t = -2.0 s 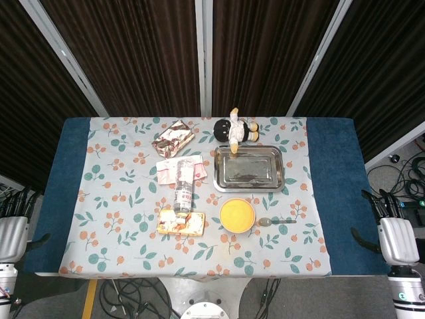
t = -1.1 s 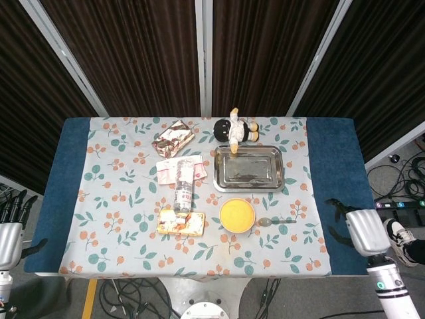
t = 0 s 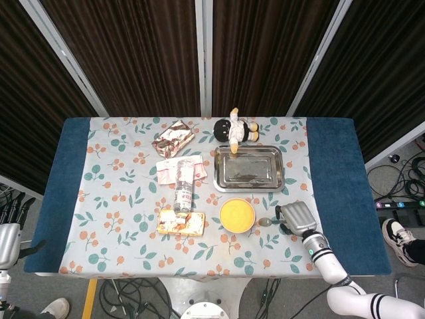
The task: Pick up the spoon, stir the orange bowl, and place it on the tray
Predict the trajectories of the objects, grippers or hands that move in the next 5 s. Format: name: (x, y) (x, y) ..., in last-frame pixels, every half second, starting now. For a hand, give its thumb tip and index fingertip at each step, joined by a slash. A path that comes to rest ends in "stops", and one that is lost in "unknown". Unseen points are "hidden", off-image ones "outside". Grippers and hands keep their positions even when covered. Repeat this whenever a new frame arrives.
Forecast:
metal spoon: (276, 222) (277, 221) (278, 212) (252, 196) (242, 210) (242, 210) (242, 210) (242, 211) (242, 208) hidden hidden
left robot hand: (45, 241)/(35, 198) (44, 242)/(32, 199) (42, 242)/(31, 199) (40, 244)/(27, 201) (39, 245)/(26, 202) (40, 244)/(27, 201) (38, 245)/(26, 203) stops
right robot hand: (281, 225)/(278, 219) (279, 223)/(277, 219) (280, 212)/(278, 208) (252, 198)/(248, 194) (243, 210)/(239, 205) (249, 208)/(243, 202) (244, 210)/(239, 204) (243, 211)/(238, 205) (240, 208)/(236, 201) (236, 206)/(232, 198) (233, 209)/(228, 204)

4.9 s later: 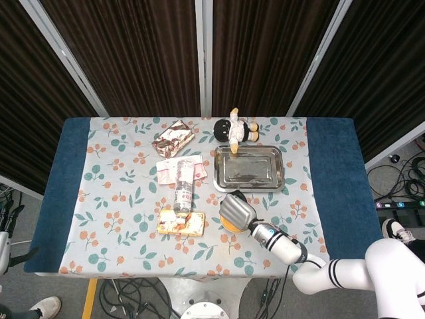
right robot hand: (232, 209)/(228, 203) (235, 209)/(229, 203) (239, 199)/(233, 192) (233, 209)/(227, 202) (233, 212)/(227, 205) (239, 207)/(233, 200) (239, 207)/(232, 200) (236, 205)/(229, 199) (233, 208)/(225, 201) (238, 203)/(231, 196) (232, 209)/(224, 203)

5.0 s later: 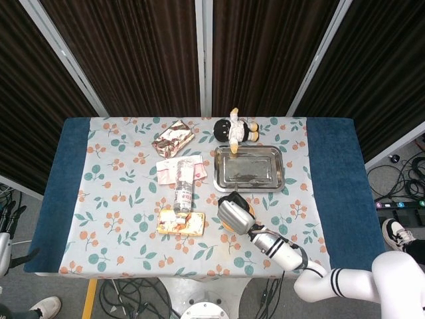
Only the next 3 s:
metal spoon: (236, 202) hidden hidden (249, 173) (254, 172) stops
left robot hand: (39, 249)/(26, 207) (39, 249)/(26, 206) (40, 247)/(28, 205) (39, 249)/(26, 206) (39, 248)/(27, 206) (43, 245)/(33, 201) (50, 243)/(42, 199)
right robot hand: (232, 209)/(224, 203) (235, 203)/(228, 196) (241, 188)/(236, 180) (250, 174)/(246, 167) (265, 175)/(262, 164) (305, 192)/(302, 168) (337, 220)/(339, 181)

